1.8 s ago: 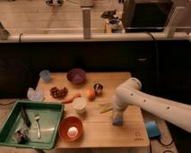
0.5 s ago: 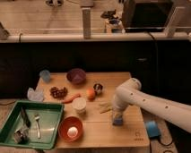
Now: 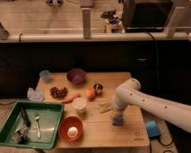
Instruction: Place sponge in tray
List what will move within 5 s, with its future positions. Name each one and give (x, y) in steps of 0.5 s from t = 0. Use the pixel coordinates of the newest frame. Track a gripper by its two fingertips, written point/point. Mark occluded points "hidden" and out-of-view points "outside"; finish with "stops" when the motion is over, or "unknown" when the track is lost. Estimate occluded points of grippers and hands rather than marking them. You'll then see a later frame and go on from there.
blue sponge: (118, 118) (117, 117) (116, 117) (116, 116) (116, 115) (117, 114) (117, 112) (117, 110) (117, 107) (116, 104) (115, 101)
robot's right gripper: (113, 116)/(109, 105) (114, 118)/(109, 103) (120, 124)/(115, 105) (120, 127)/(115, 108) (119, 126)/(115, 108) (117, 121)/(116, 113) (117, 119)/(116, 115) (117, 114)/(117, 113) (117, 110)/(117, 109) (116, 106)/(116, 105) (115, 103)/(115, 102)

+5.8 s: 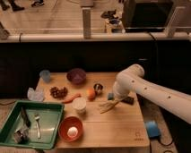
blue sponge: (114, 96) (105, 96) (86, 101) (61, 110) (42, 124) (37, 137) (38, 138) (40, 139) stops
robot's right gripper: (112, 98)/(112, 97) (106, 97)/(106, 96) (88, 101)/(87, 100) (63, 107)/(61, 106) (42, 126)/(41, 125) (43, 140)/(27, 136) (44, 141)/(18, 137) (41, 141)/(13, 138) (39, 140)/(10, 139) stops

